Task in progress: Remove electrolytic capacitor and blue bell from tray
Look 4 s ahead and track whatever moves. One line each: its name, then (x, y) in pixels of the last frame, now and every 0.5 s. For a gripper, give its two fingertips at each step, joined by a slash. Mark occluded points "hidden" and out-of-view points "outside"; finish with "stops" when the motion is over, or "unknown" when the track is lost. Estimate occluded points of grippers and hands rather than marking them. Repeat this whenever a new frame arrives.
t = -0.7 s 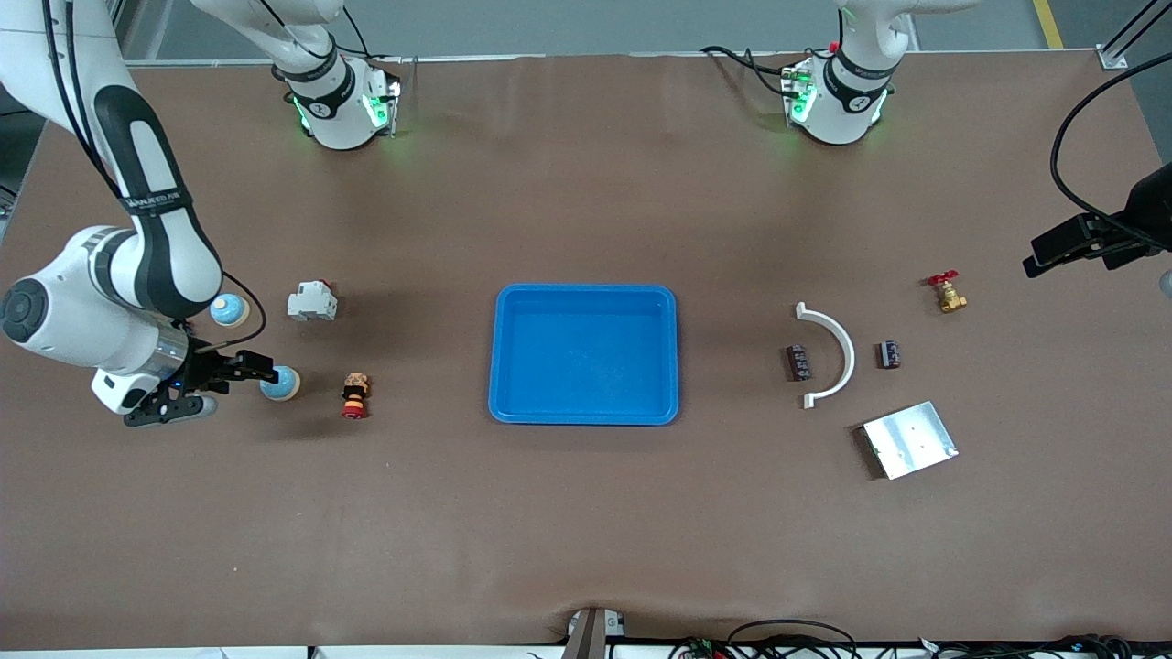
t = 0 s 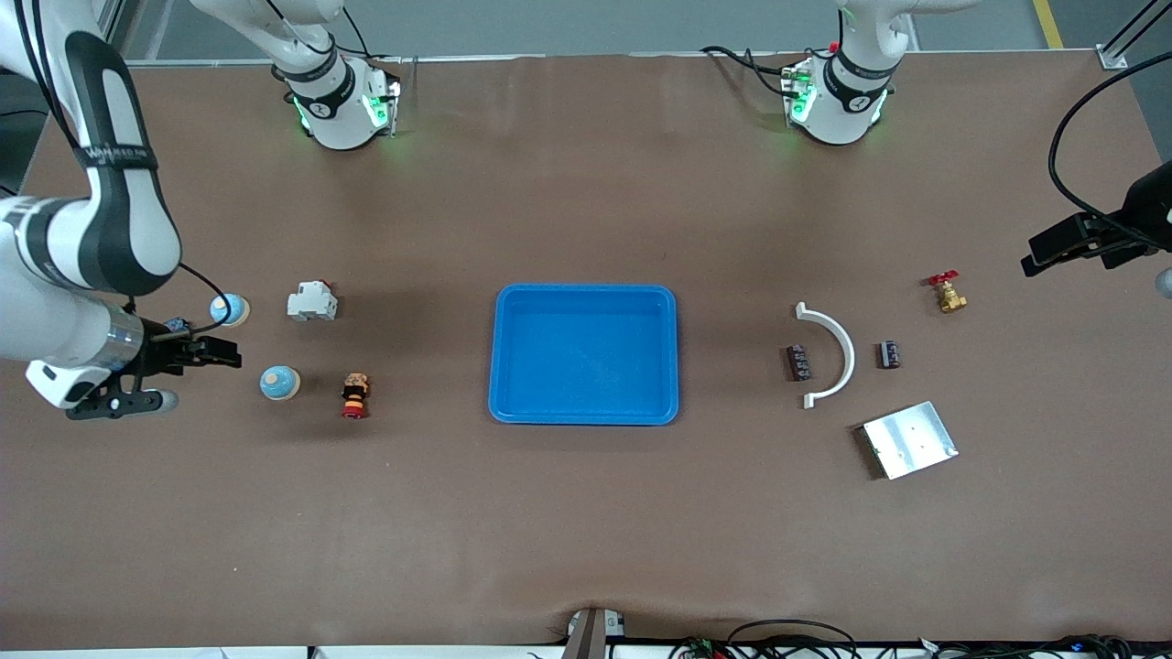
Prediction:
robot's right gripper: (182, 368)/(236, 361) (118, 344)/(184, 336) (107, 348)/(175, 339) (75, 346)/(149, 338) (34, 335)/(113, 332) (29, 332)/(104, 332) (26, 329)/(100, 329) (8, 326)/(84, 325) (13, 319)/(88, 319)

